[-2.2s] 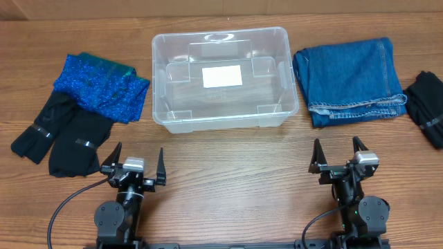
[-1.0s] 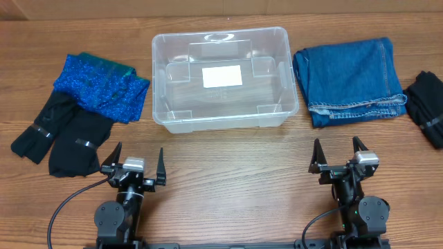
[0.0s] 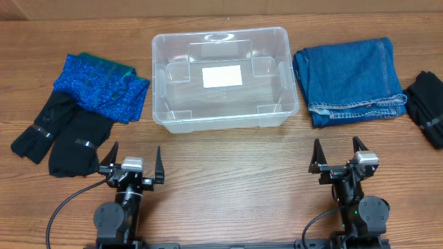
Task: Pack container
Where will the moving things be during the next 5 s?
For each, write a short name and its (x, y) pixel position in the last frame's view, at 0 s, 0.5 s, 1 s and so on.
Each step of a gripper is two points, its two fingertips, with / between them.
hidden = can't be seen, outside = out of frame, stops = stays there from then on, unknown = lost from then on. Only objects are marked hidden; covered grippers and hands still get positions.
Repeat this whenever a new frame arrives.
blue-green sequin cloth: (102, 87) (102, 87) (102, 87) (102, 86) (101, 83) (108, 72) (139, 24) (198, 41) (210, 61) (211, 70) (218, 83)
robot's left gripper: (118, 143)/(157, 147) (95, 100)/(134, 97) (111, 56)/(134, 50) (96, 109)/(107, 84) (99, 105)/(110, 85) (103, 71)/(104, 70) (93, 1)/outside (216, 23)/(218, 22) (217, 50)/(218, 50) (211, 58)/(233, 48) (228, 68)/(246, 62)

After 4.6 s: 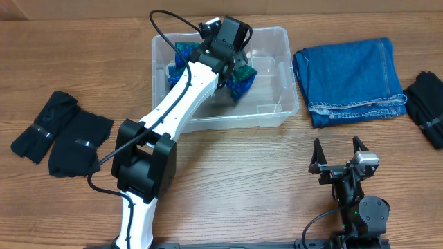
blue-green sequin cloth: (211, 71) (220, 86) stops
narrow black folded garment: (45, 127) (45, 127) (45, 127) (45, 127) (45, 127) (45, 127) (57, 96) (76, 46) (185, 19) (243, 47) (264, 70)
robot's left gripper: (215, 60)/(236, 50) (224, 69)/(243, 63) (208, 75)/(208, 75) (88, 95)/(114, 85) (49, 115)/(82, 107) (40, 111)/(73, 109) (66, 106)/(67, 106) (74, 32)/(74, 32) outside (269, 35)/(269, 35) (272, 53)/(273, 53)

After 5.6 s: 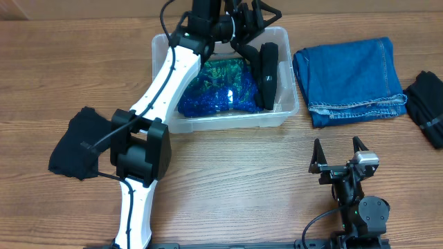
wide black folded garment: (83, 142) (83, 142) (83, 142) (83, 142) (83, 142) (83, 142) (83, 142) (82, 140) (127, 103) (202, 44) (263, 61)
robot's left gripper: (267, 27)/(282, 12) (232, 43)/(247, 46) (169, 56)/(177, 57) (94, 102)/(116, 97) (83, 137)/(109, 133) (82, 127)/(111, 129) (91, 139)/(117, 141) (100, 141)/(102, 141) (87, 76)/(88, 76) (173, 3)/(174, 3) (255, 40)/(255, 40)

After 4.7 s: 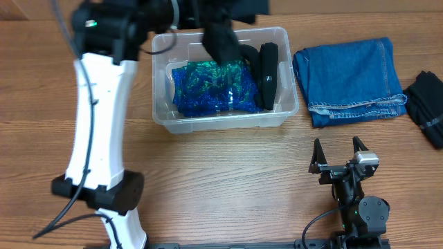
wide black folded garment: (227, 24) (263, 64) (262, 73) (261, 74) (260, 75) stops
robot's left gripper: (219, 3)/(220, 3) (260, 50)/(260, 50) (269, 41)/(296, 26) (253, 57)/(260, 57) (260, 71)/(260, 71) (255, 62)/(264, 62) (121, 52)/(160, 41) (76, 62)/(113, 43) stops
robot's right gripper: (318, 140)/(356, 138) (318, 140)/(356, 138) (318, 140)/(356, 138) (318, 140)/(356, 138) (318, 140)/(356, 138) (318, 140)/(356, 138) (318, 140)/(356, 138) (318, 140)/(356, 137) (320, 109)/(360, 103) (325, 80)/(353, 93) (432, 103)/(435, 138)

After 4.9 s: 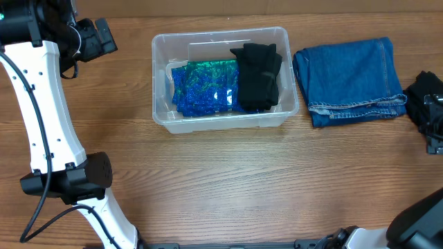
large black banded garment: (429, 109) (429, 109) (429, 109) (429, 106) (427, 100) (395, 55) (253, 65) (214, 62) (207, 78) (208, 86) (208, 86)
robot's right gripper: (430, 104)/(435, 140) (433, 105)/(431, 135) (442, 116)/(442, 139) (438, 125)/(440, 134) outside (416, 44)/(417, 45) (265, 49)/(266, 50) (220, 40)/(221, 41) (201, 63)/(215, 77) (216, 82)/(231, 83) (241, 66)/(241, 66)

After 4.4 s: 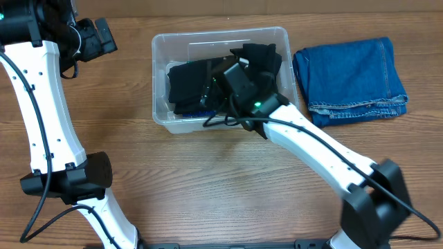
folded blue jeans: (350, 82) (350, 82) (350, 82) (350, 82) (350, 82) (350, 82) (350, 80) (341, 73) (326, 61) (312, 50) (291, 51)
robot's right gripper: (203, 91)/(227, 97) (235, 60)/(235, 60) (238, 81)/(238, 81) (260, 36)/(298, 42) (358, 78)/(375, 109) (343, 102)/(356, 131) (342, 97)/(354, 123) (350, 102)/(351, 104) (386, 66)/(387, 68) (365, 24)/(367, 27) (234, 37)/(236, 39)

